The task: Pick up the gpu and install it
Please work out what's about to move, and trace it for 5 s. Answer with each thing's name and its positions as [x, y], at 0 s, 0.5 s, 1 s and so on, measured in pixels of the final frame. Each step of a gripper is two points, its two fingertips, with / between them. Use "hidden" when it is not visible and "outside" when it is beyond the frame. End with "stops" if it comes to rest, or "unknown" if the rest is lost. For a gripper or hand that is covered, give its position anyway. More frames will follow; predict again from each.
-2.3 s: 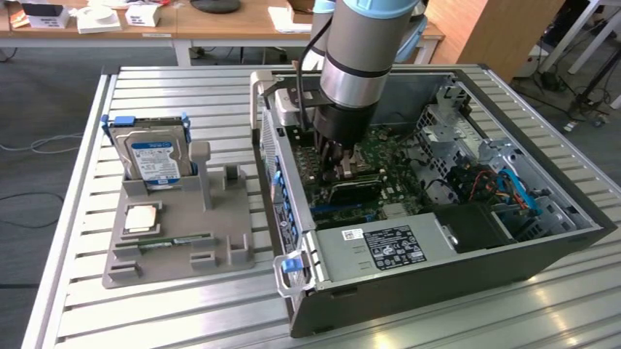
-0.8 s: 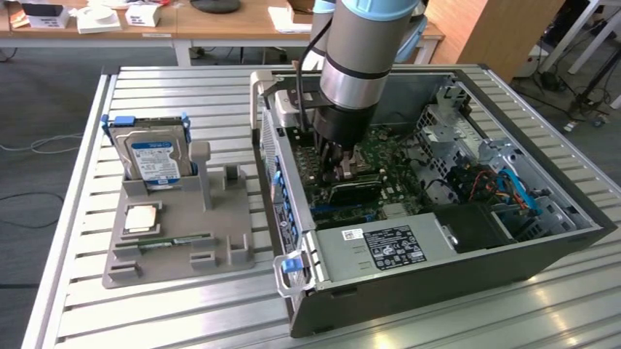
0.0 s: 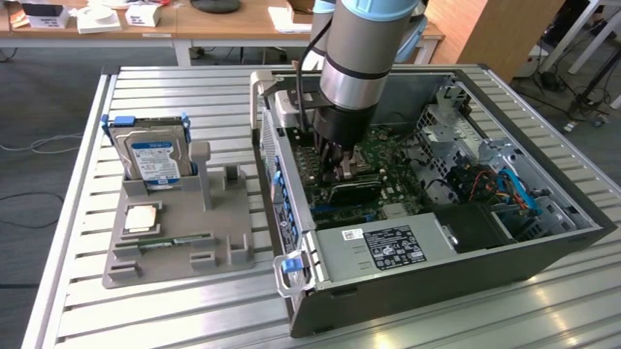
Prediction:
gripper: [323, 184]/[323, 185] [323, 184]/[323, 184] [324, 181]/[324, 181] [324, 180]/[324, 180] [330, 179]/[330, 180] [337, 178]/[337, 179] stops

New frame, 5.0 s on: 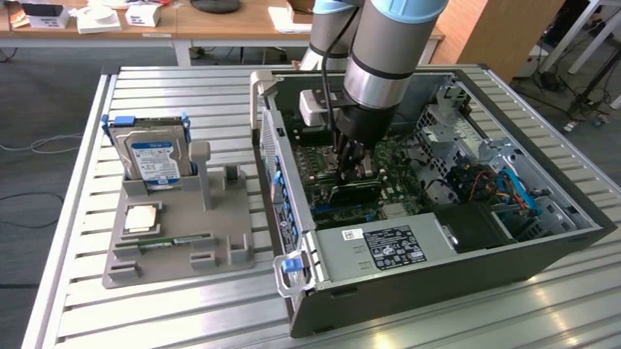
gripper: [340, 182]/[340, 182] [340, 182]/[340, 182] [340, 182]/[340, 183] [340, 182]/[340, 183] [340, 182]/[340, 183] [340, 182]/[340, 183] [340, 181]/[340, 182] [342, 177]/[342, 177] [344, 172]/[344, 172] [346, 167]/[346, 167] [346, 165]/[346, 166]

